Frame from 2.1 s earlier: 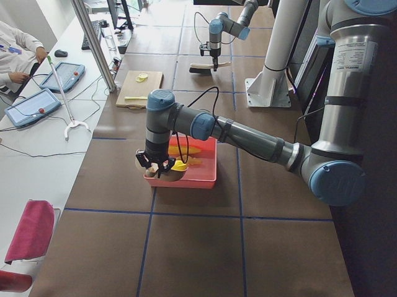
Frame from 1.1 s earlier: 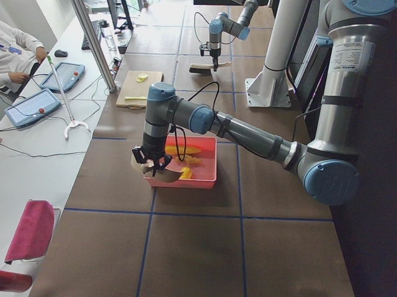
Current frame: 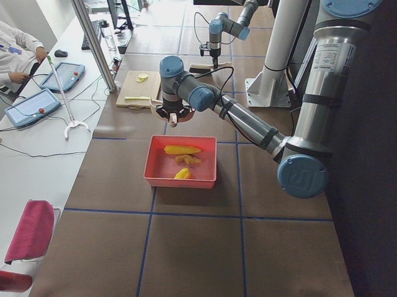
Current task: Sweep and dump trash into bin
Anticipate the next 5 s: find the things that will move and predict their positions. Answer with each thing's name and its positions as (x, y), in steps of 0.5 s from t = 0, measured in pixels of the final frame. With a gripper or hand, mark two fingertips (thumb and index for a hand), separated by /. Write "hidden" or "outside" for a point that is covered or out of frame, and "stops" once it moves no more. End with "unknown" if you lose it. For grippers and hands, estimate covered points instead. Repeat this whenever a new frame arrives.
beige dustpan: (172, 111) (183, 105) (194, 99) (200, 97) (203, 98) stops
human hand on the right: (38, 59)/(40, 62) (38, 59)/(40, 62) (38, 59)/(40, 62) (38, 59)/(40, 62) (38, 59)/(40, 62) (38, 59)/(40, 62) (16, 40)/(15, 44) outside outside outside outside
robot's left gripper: (170, 122)/(177, 122) (187, 109)/(193, 109) (196, 105)/(202, 105) (199, 107)/(204, 106) (203, 108)/(208, 108) (203, 108)/(208, 108) (198, 105)/(211, 105) (199, 96)/(214, 95) (188, 98)/(204, 97) (165, 123)/(183, 119) (157, 182)/(172, 168)

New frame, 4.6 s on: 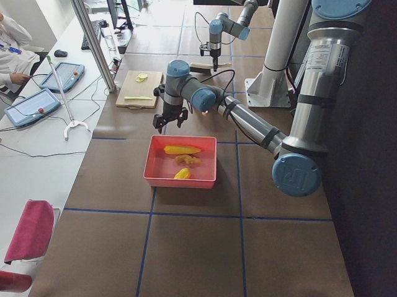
hand brush with black bristles: (207, 68) (206, 67) (205, 66) (204, 62) (199, 46) (199, 34) (202, 25) (205, 24) (207, 30) stops
robot's left gripper: (160, 135)/(178, 130) (162, 198)/(174, 181) (172, 232)/(178, 208) (174, 238)/(180, 214) (175, 240)/(181, 215) (175, 234)/(180, 210) (174, 224)/(180, 201) (175, 222)/(181, 199) stops
robot's right gripper: (216, 71)/(216, 69) (216, 72)/(216, 69) (216, 72)/(216, 69) (212, 68)/(212, 66) (207, 52)/(207, 50) (205, 31)/(205, 29) (212, 23)/(211, 21) (212, 28)/(212, 26) (214, 32)/(214, 30) (214, 32)/(213, 27) (213, 23)/(212, 18)

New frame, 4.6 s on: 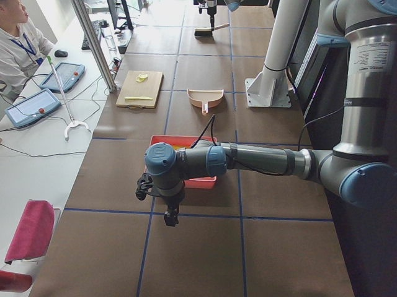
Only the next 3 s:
robot's right gripper: (213, 31)/(213, 25) (213, 19)/(212, 14) (212, 5)/(210, 0) stops

